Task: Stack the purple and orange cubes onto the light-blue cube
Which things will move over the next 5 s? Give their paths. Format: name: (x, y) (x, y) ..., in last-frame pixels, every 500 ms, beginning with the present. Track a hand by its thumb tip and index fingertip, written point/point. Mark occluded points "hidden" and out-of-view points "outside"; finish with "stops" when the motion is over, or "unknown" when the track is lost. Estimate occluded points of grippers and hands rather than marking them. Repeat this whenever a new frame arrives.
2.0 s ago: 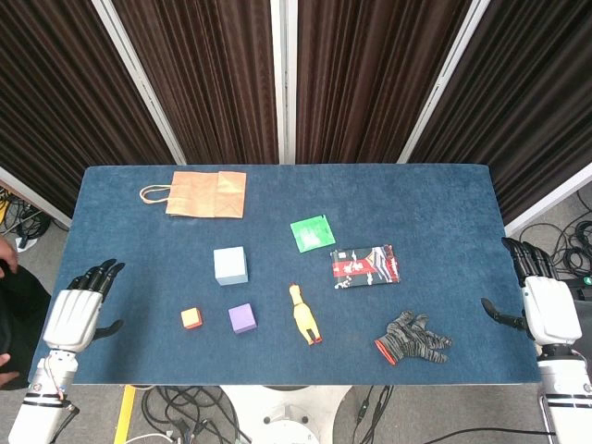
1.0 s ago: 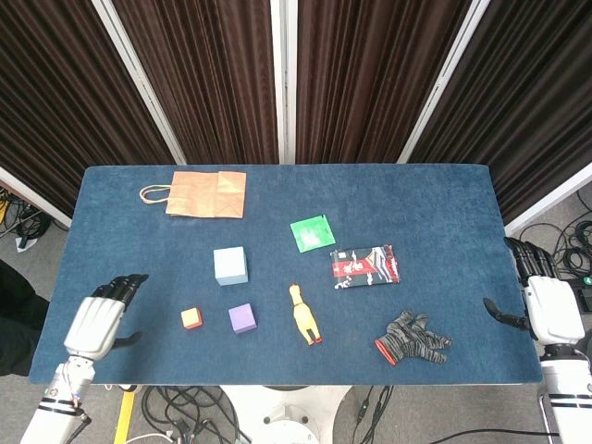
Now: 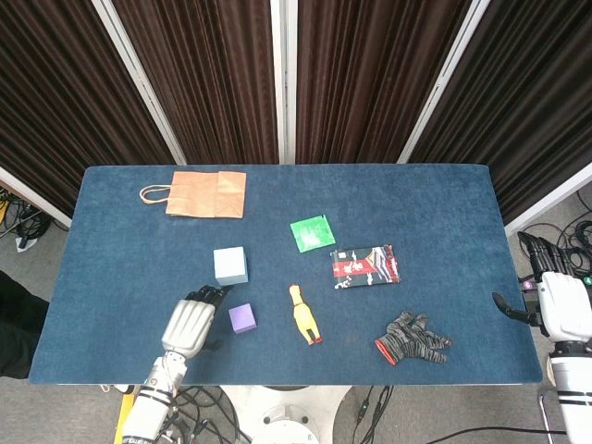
purple cube: (242, 318) (242, 318) (242, 318) (242, 318) (235, 314) (204, 299) (208, 285) (222, 269) (231, 265) (232, 260) (231, 258)
left hand: (222, 342)/(233, 286) (230, 340)/(241, 290) (235, 337)/(248, 288) (241, 337)/(253, 288) (230, 332)/(242, 284) (205, 314)/(211, 266) (209, 298)/(224, 255) (222, 282)/(242, 241) (230, 277)/(252, 238) (230, 272)/(251, 234) (229, 270)/(249, 233)
right hand: (493, 293)/(518, 232) (499, 290)/(526, 229) (505, 288)/(535, 228) (506, 288)/(536, 227) (508, 287)/(539, 227) (504, 287)/(534, 227) (501, 288)/(529, 228) (499, 289)/(526, 229) stops

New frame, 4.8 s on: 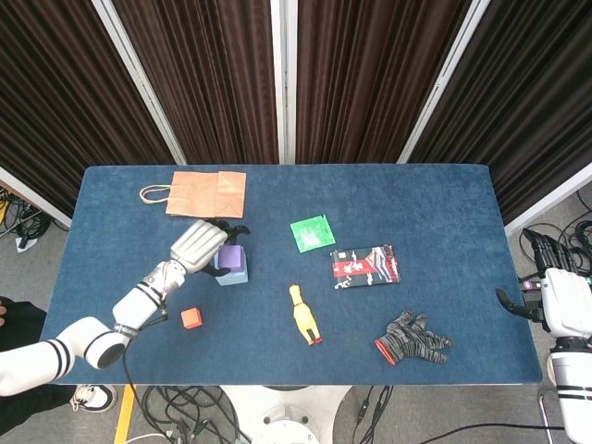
orange cube: (191, 318) (191, 318) (191, 318) (191, 318) (191, 318) (191, 318) (191, 318) (191, 318) (191, 318) (189, 314) (156, 266)
left hand: (229, 270)/(250, 232) (228, 270)/(248, 233) (222, 271)/(244, 225) (163, 283)/(172, 229) (173, 322)/(182, 261) (187, 336)/(197, 279) (191, 338)/(198, 281) (195, 331)/(198, 277) (195, 330)/(197, 279) (192, 324)/(193, 277) (161, 276)/(158, 228)

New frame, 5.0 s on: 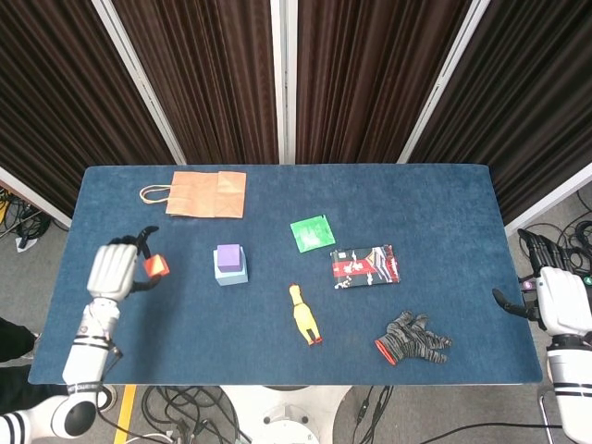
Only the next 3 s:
orange cube: (156, 266) (187, 249) (209, 247) (221, 251) (226, 251) stops
left hand: (161, 276)/(158, 228) (191, 259)/(197, 210) (211, 258)/(225, 211) (222, 261)/(239, 217) (227, 261)/(244, 217) (228, 262)/(245, 219) (212, 264)/(230, 214)

